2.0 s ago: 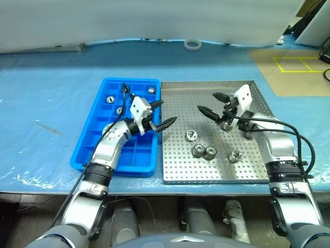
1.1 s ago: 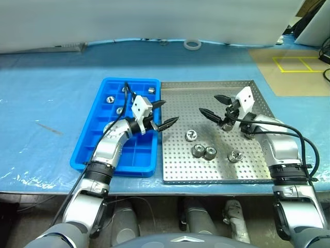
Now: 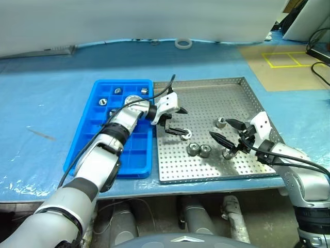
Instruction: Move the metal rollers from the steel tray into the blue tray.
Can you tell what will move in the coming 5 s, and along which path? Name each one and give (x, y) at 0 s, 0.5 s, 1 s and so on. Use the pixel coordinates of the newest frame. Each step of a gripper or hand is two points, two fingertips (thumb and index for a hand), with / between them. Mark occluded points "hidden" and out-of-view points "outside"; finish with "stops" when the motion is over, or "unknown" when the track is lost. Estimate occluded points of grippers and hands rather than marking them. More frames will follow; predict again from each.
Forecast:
metal roller: (186, 134) (187, 135) (191, 108) (135, 87) hidden hidden hidden hidden (85, 135) (89, 133) (100, 127)
metal roller: (193, 149) (194, 150) (194, 150) (205, 154) (206, 154) (206, 154) (201, 152) (193, 149) (187, 146) (187, 112) (186, 109)
metal roller: (205, 151) (206, 152) (206, 152) (217, 157) (218, 157) (217, 157) (213, 155) (205, 151) (198, 147) (197, 106) (196, 102)
metal roller: (221, 122) (222, 123) (222, 123) hidden hidden hidden hidden hidden (212, 120) hidden hidden
metal roller: (229, 153) (229, 153) (230, 153) (242, 162) (243, 163) (243, 162) (238, 158) (229, 153) (222, 148) (224, 150) (236, 157)
left gripper: (188, 113)/(189, 133) (186, 129)/(186, 141) (192, 104)/(195, 114) (130, 87)/(142, 90) (120, 94)/(133, 95) (117, 95)/(133, 97) (145, 99)/(157, 108) (178, 126)/(181, 137) (195, 141)/(193, 152) (192, 105)/(194, 115) (190, 101)/(195, 112)
right gripper: (225, 120)/(209, 132) (227, 122)/(211, 133) (215, 114)/(201, 126) (183, 100)/(173, 115) (186, 103)/(176, 119) (194, 104)/(182, 118) (209, 109)/(195, 122) (228, 121)/(212, 133) (236, 123)/(220, 135) (204, 107)/(195, 115) (191, 99)/(189, 103)

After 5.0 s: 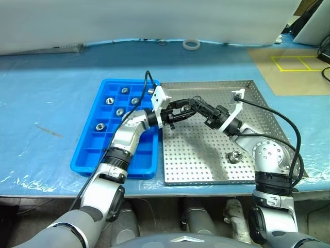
metal roller: (100, 127) (99, 127) hidden (108, 122) (115, 120) (114, 120) (114, 120) hidden hidden (96, 127) (87, 132)
metal roller: (186, 109) (157, 84) (134, 82) (105, 110) (98, 140) (102, 148) (105, 148) hidden hidden (89, 155) (82, 162)
metal roller: (196, 102) (225, 66) (185, 87) (160, 114) (148, 116) (148, 114) (129, 119) hidden hidden hidden (97, 150)
metal roller: hidden (227, 126) (228, 127) hidden (244, 133) (243, 133) (243, 133) hidden hidden (222, 123) (213, 119)
metal roller: hidden (249, 133) hidden hidden (268, 144) (267, 144) (267, 144) hidden hidden hidden (233, 123)
metal roller: (236, 157) (235, 156) (237, 158) (239, 161) hidden (248, 166) (248, 166) (245, 163) (242, 161) (233, 154) (223, 147)
left gripper: (190, 101)/(195, 112) (158, 76)/(162, 80) (132, 72)/(137, 74) (103, 102)/(113, 104) (95, 132)/(109, 134) (91, 129)/(113, 133) (93, 127)/(112, 133) (114, 116)/(131, 125) (135, 106)/(150, 116) (163, 99)/(175, 110) (189, 98)/(200, 111)
right gripper: (191, 99)/(189, 103) (228, 56)/(221, 63) (187, 80)/(180, 86) (159, 110)/(153, 116) (145, 114)/(140, 120) (146, 110)/(141, 117) (127, 115)/(120, 126) (151, 108)/(143, 118) (175, 101)/(166, 110) (212, 103)/(200, 110) (236, 113)/(221, 119)

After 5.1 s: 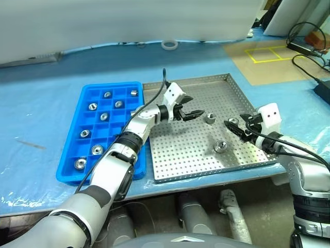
metal roller: (85, 134) (76, 141) (64, 150) (56, 157) (63, 153) (82, 140) hidden hidden hidden hidden (101, 127)
metal roller: (80, 164) (74, 173) (65, 184) (59, 192) (58, 193) hidden hidden hidden hidden hidden hidden
metal roller: (97, 150) (90, 157) (81, 165) (75, 172) (74, 173) hidden (119, 144) hidden hidden hidden hidden
metal roller: (210, 118) (204, 116) (192, 113) (184, 111) (174, 107) (157, 98) (142, 107) (139, 119) (138, 120) hidden hidden
metal roller: (233, 123) (225, 119) (213, 114) (205, 110) (204, 110) hidden hidden (268, 141) hidden hidden hidden
metal roller: (221, 146) (216, 143) (205, 139) (199, 136) (205, 138) (221, 145) (242, 158) hidden (243, 161) (241, 158) (238, 156)
left gripper: (193, 98)/(205, 111) (194, 96)/(208, 106) (193, 102)/(204, 110) (185, 105)/(193, 109) (175, 102)/(182, 106) (157, 95)/(167, 98) (139, 103)/(150, 108) (136, 115)/(147, 121) (140, 115)/(152, 122) (155, 111)/(165, 121) (170, 106)/(179, 120)
right gripper: (240, 115)/(224, 121) (245, 119)/(228, 125) (257, 125)/(238, 130) (257, 125)/(238, 130) (238, 119)/(221, 125) (201, 106)/(190, 115) (174, 103)/(167, 115) (169, 106)/(163, 119) (178, 109)/(171, 121) (197, 112)/(188, 124) (216, 116)/(205, 127)

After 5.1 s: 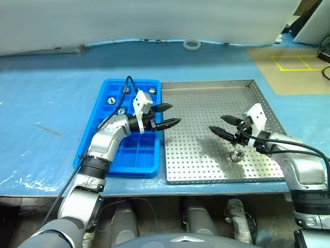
metal roller: (101, 127) (96, 129) (94, 131) (94, 131) (94, 131) (94, 130) (99, 128) (101, 127) (102, 127) stops
metal roller: hidden hidden hidden hidden hidden (204, 123) (205, 129) (207, 129) (202, 131) (190, 132) (185, 127)
metal roller: (238, 155) (233, 152) (231, 151) (232, 152) hidden (200, 129) (202, 137) (204, 138) (199, 140) (188, 141) (185, 137)
left gripper: (173, 105)/(181, 119) (177, 113)/(184, 128) (178, 115)/(185, 131) (177, 114)/(185, 130) (176, 115)/(183, 130) (173, 116)/(180, 131) (168, 116)/(176, 132) (166, 117)/(174, 133) (166, 117)/(173, 133) (166, 117)/(173, 133) (169, 117)/(176, 130)
right gripper: (220, 117)/(209, 127) (231, 120)/(219, 131) (235, 122)/(223, 133) (235, 121)/(223, 132) (231, 120)/(219, 131) (224, 119)/(212, 129) (217, 117)/(207, 128) (214, 121)/(204, 132) (207, 127)/(198, 137) (195, 131)/(187, 138) (189, 131)/(185, 135)
human hand: outside outside (240, 147)/(220, 138) (244, 141)/(228, 137) (239, 124)/(226, 119) (205, 128)/(196, 123) (217, 108)/(206, 106) outside outside outside outside

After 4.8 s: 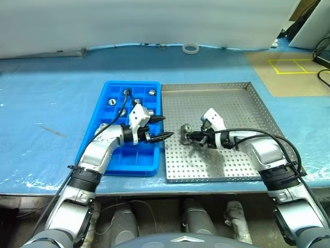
metal roller: (104, 127) (104, 126) (104, 126) (104, 125) (102, 127) (101, 126) (102, 126) (112, 121) (113, 121) (113, 121) (111, 122)
metal roller: hidden hidden hidden hidden hidden hidden (114, 138) (123, 135) stops
metal roller: hidden hidden hidden hidden hidden hidden (134, 126) (143, 124) stops
metal roller: (186, 129) (184, 125) (181, 121) (180, 115) (178, 105) (149, 88) (122, 87) (119, 132) (134, 139) (135, 153) (134, 153)
metal roller: (186, 139) (183, 135) (181, 130) (179, 124) (176, 115) (171, 109) (164, 104) (148, 112) (144, 115) (153, 118) (153, 130)
left gripper: (166, 118)/(174, 133) (174, 115)/(180, 125) (182, 113)/(186, 117) (184, 108)/(187, 110) (180, 99)/(183, 101) (149, 81)/(152, 84) (121, 79)/(125, 82) (122, 125)/(128, 130) (136, 132)/(142, 138) (133, 131)/(144, 144) (133, 125)/(146, 139)
right gripper: (190, 132)/(186, 136) (187, 128)/(184, 132) (184, 124)/(182, 128) (183, 118)/(181, 123) (181, 110)/(178, 114) (176, 105)/(175, 108) (169, 100)/(168, 104) (153, 106)/(151, 110) (149, 110)/(148, 113) (157, 113)/(156, 117) (164, 118)/(161, 123)

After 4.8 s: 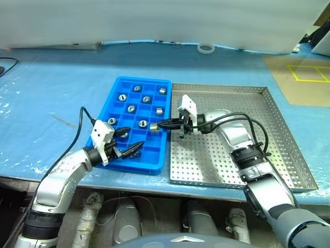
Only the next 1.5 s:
metal roller: (112, 121) (109, 122) (107, 123) (105, 124)
metal roller: (154, 128) (152, 132) (149, 137) (146, 140)
left gripper: (131, 128)/(144, 142) (136, 121)/(149, 135) (141, 113)/(154, 128) (143, 108)/(157, 123)
right gripper: (158, 122)/(157, 126) (174, 112)/(167, 119) (189, 103)/(177, 113) (195, 100)/(182, 111)

